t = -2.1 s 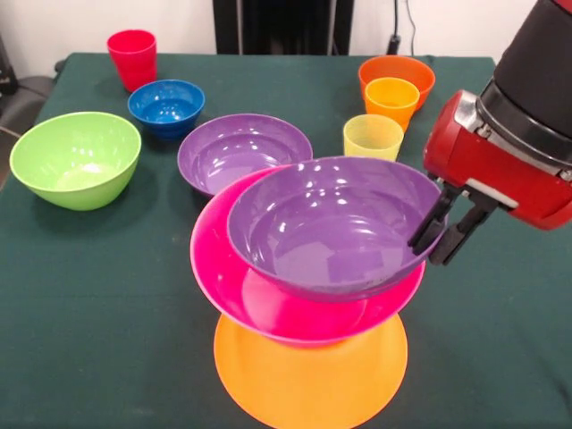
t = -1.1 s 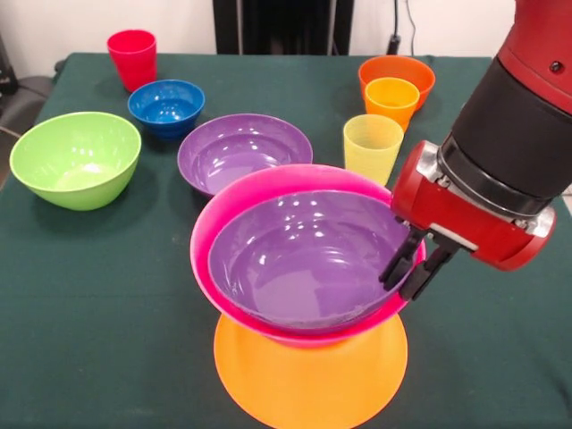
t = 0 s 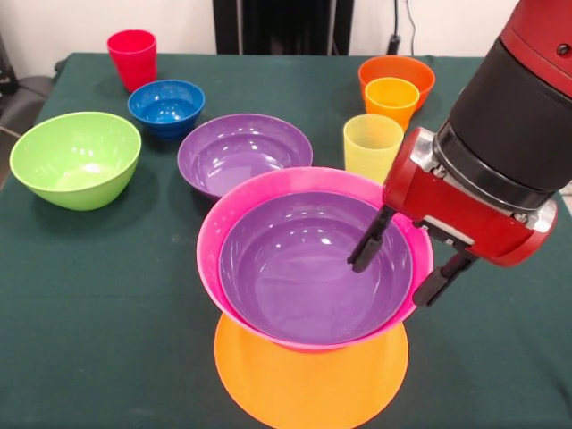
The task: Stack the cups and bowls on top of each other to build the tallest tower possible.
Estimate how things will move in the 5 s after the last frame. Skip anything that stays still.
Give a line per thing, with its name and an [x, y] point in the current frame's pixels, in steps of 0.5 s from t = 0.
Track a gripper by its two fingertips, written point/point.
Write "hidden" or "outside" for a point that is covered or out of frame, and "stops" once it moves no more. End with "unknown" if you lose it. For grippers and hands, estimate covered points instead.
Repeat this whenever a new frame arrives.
gripper: [417, 300]/[370, 273] [450, 234]/[403, 206] [440, 167]/[395, 141] [303, 167]/[265, 141] [199, 166]/[172, 141] [163, 171]/[141, 149] [139, 180]/[118, 160] [147, 184]/[124, 165] [149, 183]/[124, 166] [143, 177]/[117, 160] [136, 180]/[112, 163]

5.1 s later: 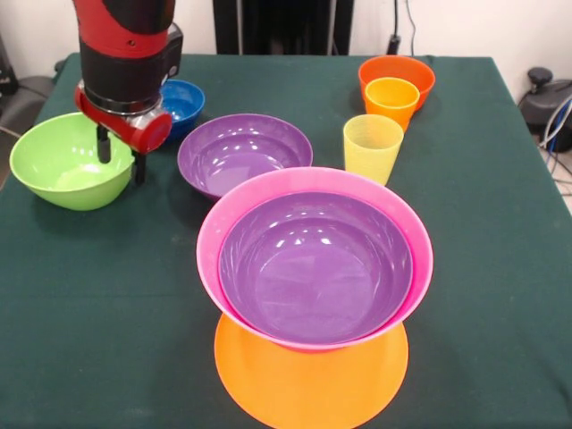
green bowl: [76, 161] [71, 159] [66, 157] [70, 159] [95, 149] [164, 135] [198, 87] [209, 55] [273, 119] [314, 148] [320, 170]
gripper: [133, 184]/[109, 167] [123, 189]/[115, 184] [113, 183]/[112, 182] [117, 178]/[117, 178] [160, 166]/[160, 166] [237, 156]/[237, 156] [279, 112]/[279, 112] [306, 106]/[306, 106] [363, 165]/[363, 165] [387, 190]/[387, 190] [388, 208]/[388, 208]

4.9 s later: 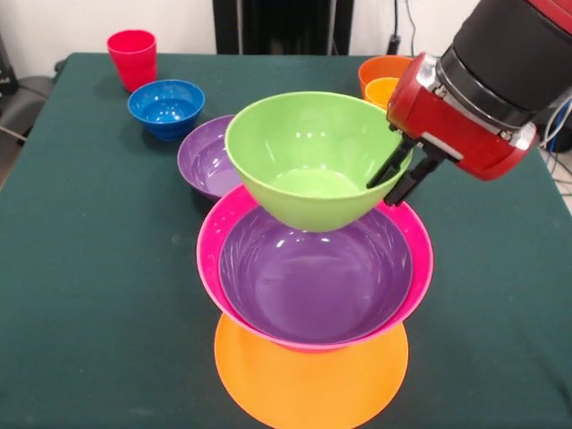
purple bowl: [316, 269] [316, 269] [320, 269] [333, 270] stops
large pink bowl: [315, 259] [315, 259] [319, 259] [333, 261] stops
green bowl: [318, 162] [326, 203] [324, 232] [330, 245] stops
gripper: [387, 200]/[387, 200] [394, 238]/[394, 238] [395, 268]/[395, 268] [404, 282]/[366, 259] [415, 288]/[374, 264] [412, 287]/[371, 263] [411, 267]/[369, 241] [423, 235]/[375, 206] [419, 217]/[370, 188] [341, 179]/[299, 152] [269, 157]/[234, 133]

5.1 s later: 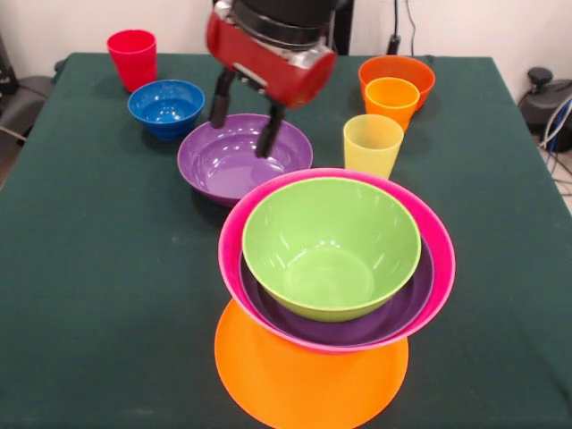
gripper: [257, 153]/[224, 130] [220, 137]/[193, 117] [179, 145]/[151, 131] [171, 163]/[140, 155] [216, 176]/[183, 172] [251, 189]/[218, 188] [259, 193]/[227, 194] [260, 188]/[226, 190] [256, 179]/[221, 182] [232, 171]/[198, 173] [193, 171]/[160, 173]

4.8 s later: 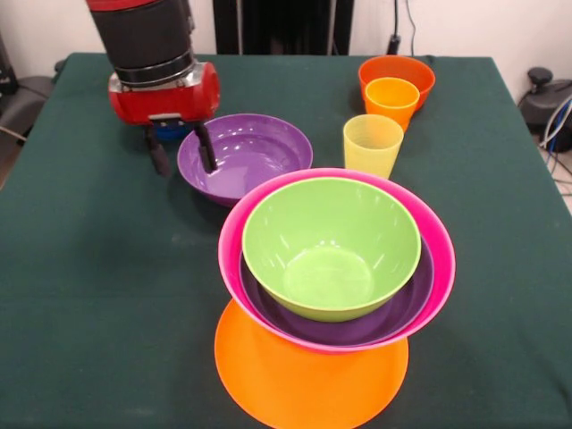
purple bowl: [245, 160] [245, 160] [245, 160] [245, 160] [247, 161] [248, 161] [253, 159] [268, 135] [318, 96] [359, 55] [401, 51]
gripper: [207, 170]/[173, 172] [190, 175]/[158, 178] [206, 184]/[176, 189] [216, 188]/[188, 194] [216, 189]/[188, 195] [206, 191]/[202, 191] [208, 184]/[205, 184] [217, 148]/[217, 148] [268, 106]/[268, 106] [300, 68]/[300, 68] [332, 63]/[332, 63]

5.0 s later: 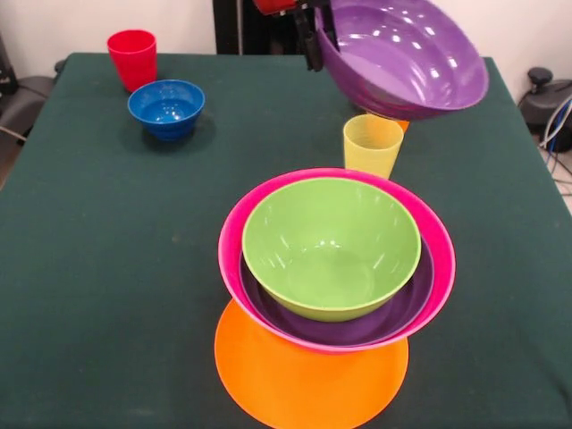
purple bowl: [401, 51] [469, 52] [471, 100] [428, 162] [402, 197] [378, 224] [354, 241] [337, 240] [315, 214] [282, 195] [273, 189]
gripper: [329, 63]/[329, 63] [373, 62]/[373, 62] [386, 99]/[386, 99] [326, 176]/[326, 176] [305, 207]/[305, 207] [295, 229]/[295, 229] [271, 237]/[271, 237] [259, 236]/[259, 236] [256, 225]/[256, 225] [210, 207]/[210, 207] [197, 199]/[197, 199]

